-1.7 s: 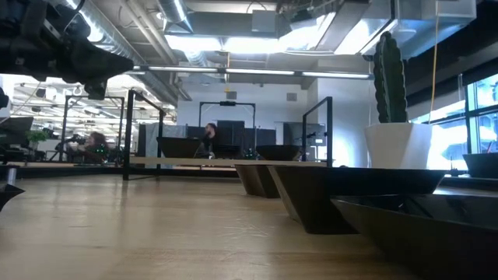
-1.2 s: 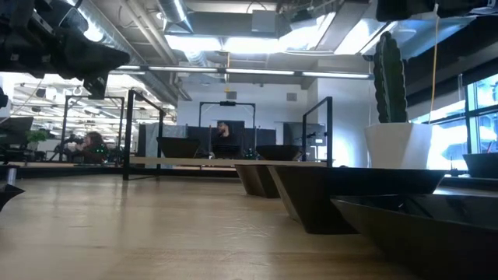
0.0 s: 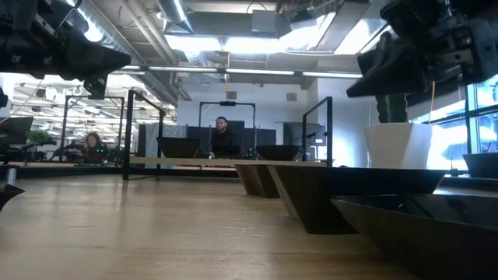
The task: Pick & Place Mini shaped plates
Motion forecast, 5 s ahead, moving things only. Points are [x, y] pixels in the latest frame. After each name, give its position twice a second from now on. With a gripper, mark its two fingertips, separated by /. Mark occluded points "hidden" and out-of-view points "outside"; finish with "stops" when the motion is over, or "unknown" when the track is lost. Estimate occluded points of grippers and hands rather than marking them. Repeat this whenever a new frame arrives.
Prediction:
black hexagonal mini plate: [356, 198] [356, 198] [356, 198] [356, 198] [356, 198] [356, 198] [356, 198] [356, 198] [355, 168] hidden [200, 75]
robot's left gripper: [130, 61]/[130, 60] [135, 64]/[135, 64] [151, 10]/[151, 10] [217, 16]/[216, 14] [273, 33]/[237, 17] [276, 99]/[230, 94] [293, 131]/[246, 149] [307, 170]/[271, 190] [287, 176]/[285, 177] outside [213, 39]/[213, 39]
robot's right gripper: [345, 82]/[345, 82] [360, 108]/[359, 108] [359, 108]/[359, 108] [359, 108]/[359, 108] [367, 118]/[367, 118] [365, 115]/[365, 115] [364, 113]/[363, 113] [363, 112]/[363, 112] [363, 112]/[363, 112] [365, 114]/[364, 114] [362, 109]/[361, 109]

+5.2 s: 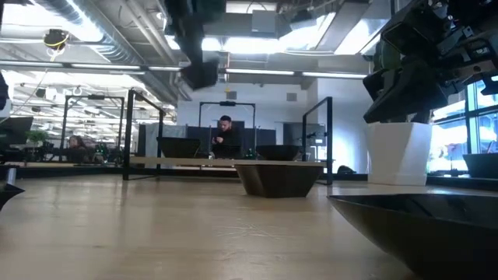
black hexagonal mini plate: [200, 75] [194, 96] [188, 118] [182, 140] [181, 143] stops
robot's left gripper: [200, 69]/[200, 69] [181, 119]/[181, 119] [183, 124]/[183, 125] [181, 135]/[181, 135] [185, 113]/[187, 115] outside [145, 10]/[145, 10] [137, 16]/[137, 16] outside [144, 7]/[144, 7] [144, 28]/[144, 28]
robot's right gripper: [362, 109]/[361, 109] [362, 109]/[361, 109] [362, 109]/[361, 109] [362, 109]/[361, 109] [362, 109]/[361, 109] [361, 105]/[359, 106] [344, 61]/[343, 62] [312, 13]/[312, 13] [286, 26]/[286, 26] [242, 78]/[242, 78] [102, 79]/[101, 79]

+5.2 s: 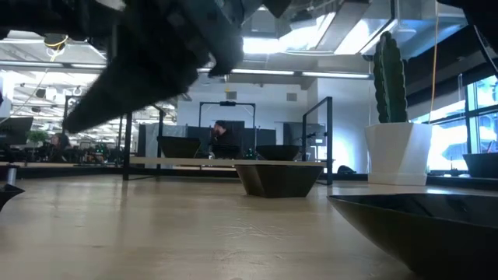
black square mini plate: [4, 198] [4, 198] [4, 198] [4, 198] hidden [33, 153] [115, 63] [205, 95] [218, 118] [227, 139] [226, 143]
robot's left gripper: [141, 23]/[140, 23] [137, 25]/[137, 25] [137, 26]/[137, 26] [137, 26]/[137, 26] [137, 26]/[137, 26] [137, 26]/[137, 26] [136, 35]/[136, 35] stops
robot's right gripper: [71, 101]/[72, 100] outside outside outside outside outside [140, 30]/[140, 30] [211, 88]/[211, 88] [224, 113]/[224, 113] [230, 134]/[230, 134] [225, 133]/[225, 133]

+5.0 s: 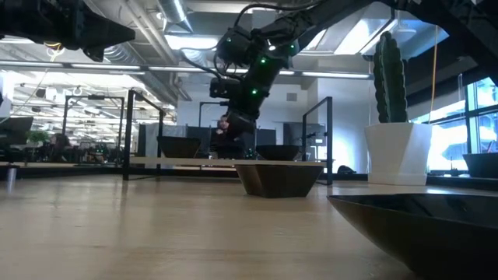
robot's right gripper: [225, 133]/[225, 133] [225, 133]/[225, 133] [220, 124]/[220, 124] [219, 115]/[219, 115] [224, 124]/[224, 124] [224, 125]/[224, 125] [223, 129]/[223, 128] [223, 135]/[223, 134] [223, 135]/[223, 130] [216, 106]/[216, 102] outside

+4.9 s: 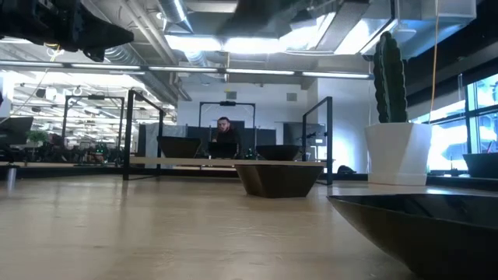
robot's left gripper: [134, 37]/[134, 37] [133, 42]/[132, 42] [132, 22]/[131, 21] [130, 22]/[129, 22] [195, 41]/[194, 41] [242, 48]/[240, 47] [327, 47]/[293, 35] [433, 118]/[395, 122] [362, 187]/[302, 211] [381, 198]/[331, 226] [366, 206]/[350, 214]
robot's right gripper: [216, 30]/[216, 30] outside outside outside outside outside stops

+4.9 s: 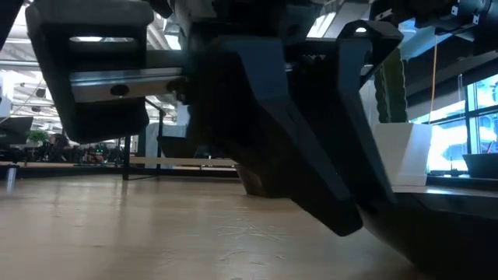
black rounded mini plate: [451, 235] [450, 203] hidden [293, 102] [287, 124] [282, 140] [279, 147] [277, 151] stops
robot's left gripper: [373, 202]/[342, 219] [377, 157]/[377, 157] outside [284, 55]/[284, 55] [272, 128]/[272, 129] [268, 137]/[268, 137] [269, 136]/[268, 137] [272, 98]/[270, 101] outside outside [149, 39]/[149, 39]

